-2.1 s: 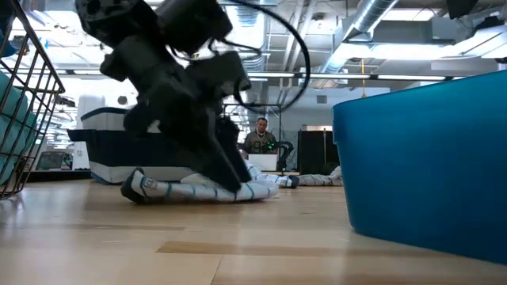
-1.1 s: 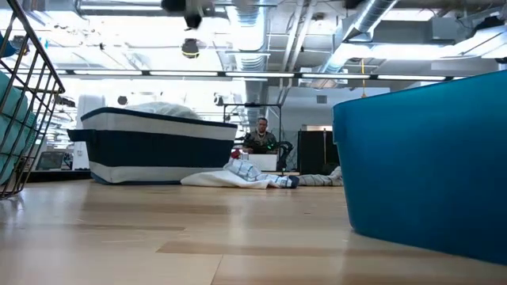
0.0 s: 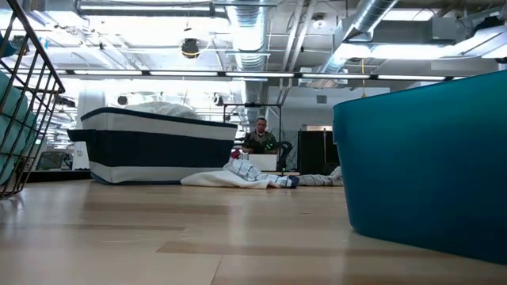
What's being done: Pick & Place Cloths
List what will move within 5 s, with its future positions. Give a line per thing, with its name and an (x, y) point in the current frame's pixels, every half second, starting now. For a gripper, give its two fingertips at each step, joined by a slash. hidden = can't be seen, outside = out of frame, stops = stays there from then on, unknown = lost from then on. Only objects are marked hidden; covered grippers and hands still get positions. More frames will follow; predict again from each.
white striped sock with dark toe: hidden hidden hidden hidden hidden hidden hidden hidden (483, 73) (471, 91) (478, 81)
robot's right gripper: outside outside outside outside outside outside outside outside (473, 120)/(473, 120) (494, 165)/(501, 166) (492, 57)/outside

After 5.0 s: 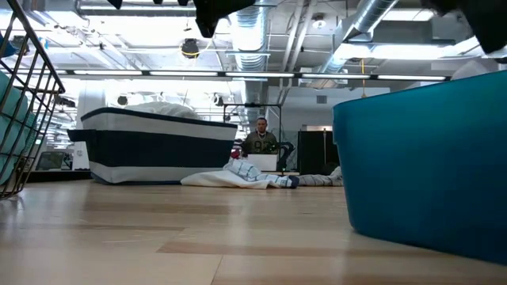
plain white cloth: (224, 180) (224, 180) (224, 180) (224, 180) (224, 180) (226, 179) (230, 179) (233, 168) (234, 142) (235, 117) (244, 104)
robot's left gripper: outside outside (253, 0)/outside (255, 10)/outside (274, 115)/(280, 109) (280, 165)/(287, 166) (272, 196)/(278, 198) (284, 169)/(284, 169) outside outside outside
robot's right gripper: (492, 57)/outside (457, 121)/(459, 122) outside (446, 15)/(469, 42) outside outside outside outside outside outside (274, 11)/(294, 38)

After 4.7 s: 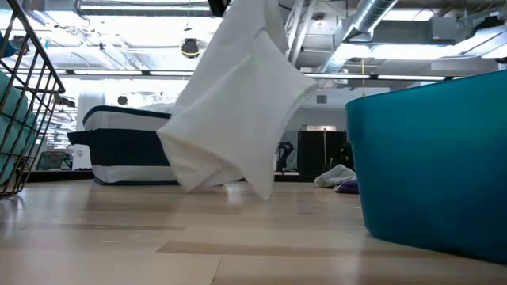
plain white cloth: (235, 107) (249, 103) (264, 98) (329, 82) (428, 56) (477, 55) (458, 62) hidden hidden hidden hidden
white cloth with blue stripes: hidden hidden (224, 59) (235, 100) (254, 168) (257, 181) stops
robot's right gripper: outside (260, 41)/(284, 62) (258, 52)/(259, 53) outside outside outside (468, 26)/(468, 26) outside outside outside outside

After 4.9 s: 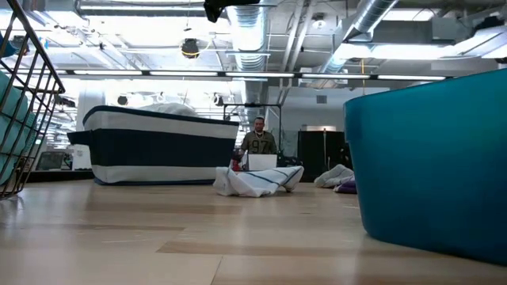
robot's right gripper: outside (472, 114)/(473, 114) (486, 179)/(486, 179) (482, 63)/(483, 63) outside outside (488, 72)/(488, 72) (445, 140)/(445, 140) (482, 163)/(482, 163) (487, 84)/(487, 84) (466, 151)/(466, 151)

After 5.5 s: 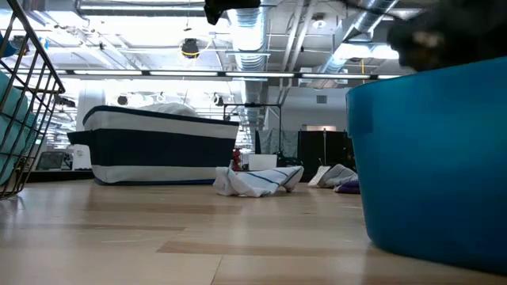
blue plastic bin: (436, 165) (436, 165) (436, 165) (436, 165) (436, 165) (421, 165) (405, 166) stops
robot's left gripper: outside outside outside outside outside outside outside (273, 34)/(273, 15) (285, 128)/(291, 121) (287, 135)/(293, 127) (288, 134)/(294, 124)
robot's right gripper: (462, 140)/(462, 140) (433, 98)/(433, 98) (492, 163)/(492, 163) (488, 122)/(488, 122) outside outside outside (433, 9)/(446, 23) (433, 6)/(450, 27) (443, 3)/(457, 22) (443, 4)/(457, 23)

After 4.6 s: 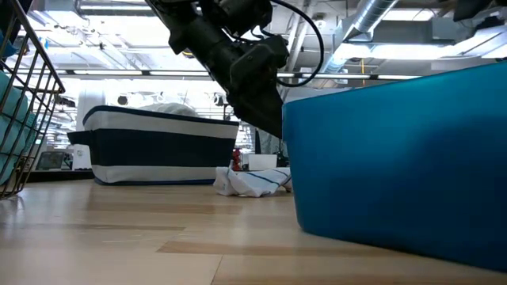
plain white cloth: hidden hidden hidden hidden hidden (391, 63) (310, 82) (228, 102) (196, 105) (200, 102) (203, 102)
robot's left gripper: (287, 135)/(294, 127) (288, 134)/(294, 124) (267, 28)/(270, 9) outside outside outside outside outside outside outside (197, 3)/outside
robot's right gripper: (443, 3)/(457, 22) (443, 5)/(458, 24) (454, 51)/(475, 66) (433, 82)/(466, 103) (446, 116)/(449, 117) outside (258, 11)/(258, 11) (202, 64)/(202, 64) (176, 100)/(180, 103) (195, 37)/(206, 49) (253, 13)/(262, 29)

